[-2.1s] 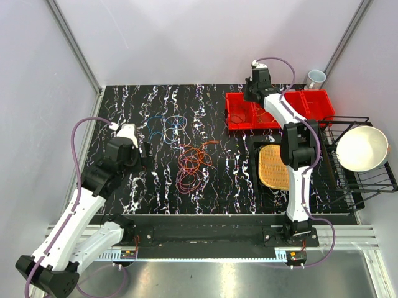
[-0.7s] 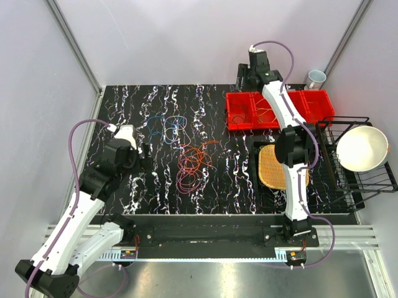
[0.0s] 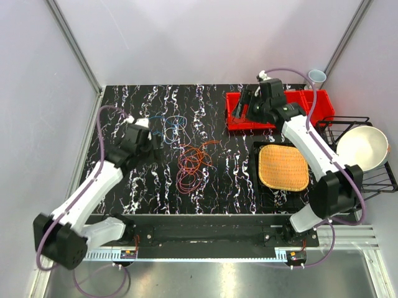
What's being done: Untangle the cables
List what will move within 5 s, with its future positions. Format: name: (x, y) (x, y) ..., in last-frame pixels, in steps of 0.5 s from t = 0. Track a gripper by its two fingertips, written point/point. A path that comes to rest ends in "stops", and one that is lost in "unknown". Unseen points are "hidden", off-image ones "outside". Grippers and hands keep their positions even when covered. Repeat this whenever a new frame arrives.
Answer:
white cable: (176, 129) (176, 129) (176, 129) (176, 125) (174, 102) (188, 141) (186, 133) (184, 139) (181, 142) stops
left gripper: (158, 137)/(160, 160) (171, 129)/(170, 145) (181, 125)/(178, 136) (175, 123)/(172, 126) (164, 87)/(162, 90) (183, 127)/(181, 130) (181, 113)/(179, 116) (179, 119)/(178, 122) (174, 124)/(173, 127) (170, 125)/(169, 128) (169, 127)/(168, 130)
right gripper: (234, 116)/(249, 119) (233, 125)/(248, 129) (231, 131)/(247, 135) (229, 131)/(246, 135) (229, 129)/(246, 134) (224, 129)/(242, 135) (209, 138)/(224, 145) (197, 144)/(210, 151) (190, 150)/(200, 158) (190, 148)/(196, 159) (189, 144)/(194, 157)

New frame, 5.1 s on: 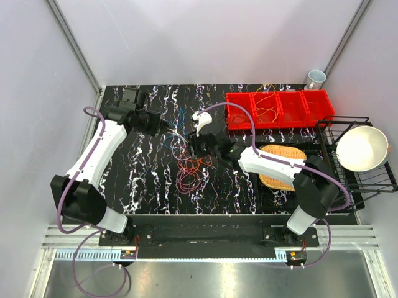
white cable: (180, 144) (182, 143) (192, 144) (205, 137) (228, 117) (249, 94) (273, 92) (288, 94) (292, 97) (290, 103) (292, 107)
left gripper: (169, 127)/(168, 130) (165, 127)/(164, 130) (181, 132)/(178, 137) (175, 126)/(177, 138) (148, 114)/(161, 136) (140, 130)/(151, 154) (139, 136)/(151, 159) stops
right gripper: (189, 144)/(194, 157) (192, 143)/(194, 147) (192, 128)/(194, 131) (204, 111)/(206, 114) (226, 77)/(228, 80) (250, 62)/(253, 66) (275, 60)/(278, 63) (288, 63)/(290, 66) (292, 71)/(295, 73) (287, 78)/(290, 80) (282, 81)/(285, 83)

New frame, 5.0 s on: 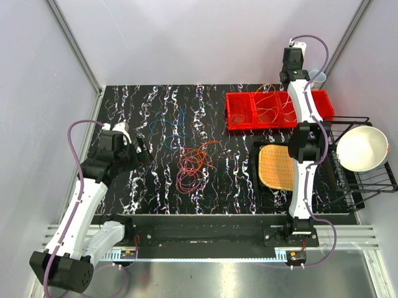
blue cable: (171, 129) (171, 129) (171, 129) (171, 129) (171, 129) (171, 129) (171, 129) (171, 129) (178, 115) (194, 83) (185, 135)
left gripper: (140, 138)/(151, 161) (139, 137)/(151, 160) (138, 137)/(149, 160) (138, 137)/(149, 160) (138, 138)/(150, 161) (155, 130)/(164, 153) (172, 104)/(174, 124) (183, 103)/(181, 113) (184, 88)/(181, 92) (182, 75)/(180, 78) (192, 106)/(191, 109)
right gripper: (282, 81)/(285, 83) (281, 87)/(284, 89) (280, 92)/(285, 94) (270, 90)/(281, 94) (249, 82)/(262, 85) (241, 121)/(256, 126) (237, 136)/(252, 143) (239, 139)/(254, 147) (240, 139)/(254, 148) (234, 131)/(250, 144) (228, 128)/(234, 119)

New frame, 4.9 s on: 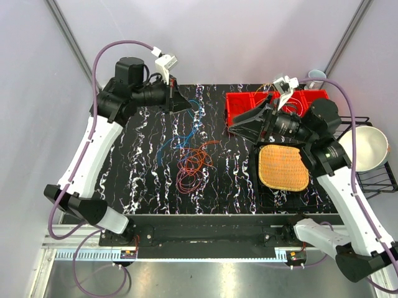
blue cable: (183, 135) (198, 141) (211, 146) (221, 146) (225, 130) (229, 109) (242, 103) (248, 100) (240, 104) (236, 109) (235, 110)
left gripper: (191, 105)/(190, 108) (203, 117)/(202, 120) (213, 124)/(213, 128) (201, 122)/(207, 135) (171, 128)/(178, 149) (147, 151)/(155, 171) stops
right gripper: (228, 129)/(234, 119) (223, 127)/(228, 119) (220, 125)/(223, 120) (223, 119)/(225, 116) (229, 104)/(231, 102) (234, 84)/(237, 82) (245, 75)/(247, 76) (249, 78)/(252, 80) (243, 82)/(246, 84) (240, 96)/(243, 98) (239, 97)/(242, 99)

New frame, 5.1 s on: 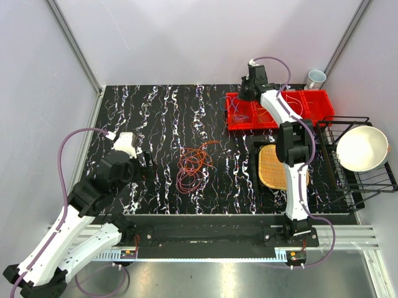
blue cable: (235, 110) (234, 112) (234, 112) (234, 112) (234, 112) (236, 111) (240, 109) (244, 109) (244, 111) stops
left gripper: (147, 152)/(154, 173) (146, 151)/(153, 172) (145, 150)/(153, 171) (144, 150)/(152, 171) (142, 151)/(151, 171) (141, 150)/(150, 171) (141, 150)/(150, 171) (141, 150)/(150, 170) (142, 149)/(150, 170) (142, 148)/(151, 169) (159, 147)/(163, 170)
right gripper: (239, 97)/(242, 99) (238, 91)/(249, 95) (224, 104)/(236, 107) (215, 113)/(227, 116) (218, 115)/(226, 117) (223, 111)/(227, 113) (234, 102)/(238, 104) (241, 96)/(245, 98) (242, 97)/(248, 99) (240, 101)/(250, 105) (246, 103)/(259, 109)

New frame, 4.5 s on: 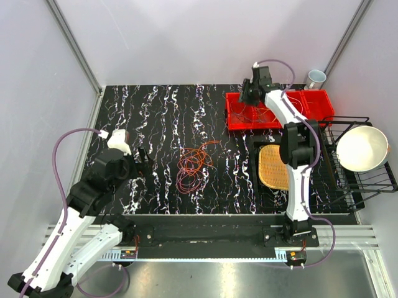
orange cable: (197, 157) (197, 157) (197, 157) (197, 157) (197, 157) (198, 152) (202, 136) (195, 146) (192, 154) stops
left gripper: (141, 148)/(150, 169) (158, 147)/(163, 170) (183, 150)/(183, 173) (206, 143)/(204, 161) (211, 144)/(206, 157) (208, 135)/(205, 139) (199, 101)/(196, 105) (183, 128)/(181, 132) (177, 140)/(175, 144) (173, 143)/(171, 147) (181, 141)/(179, 144)
right gripper: (240, 101)/(250, 104) (246, 103)/(259, 109) (247, 122)/(261, 129) (245, 129)/(261, 135) (244, 129)/(260, 135) (245, 128)/(260, 135) (244, 125)/(260, 132) (234, 130)/(249, 136) (216, 146)/(230, 150) (205, 150)/(217, 153) (203, 151)/(215, 154)

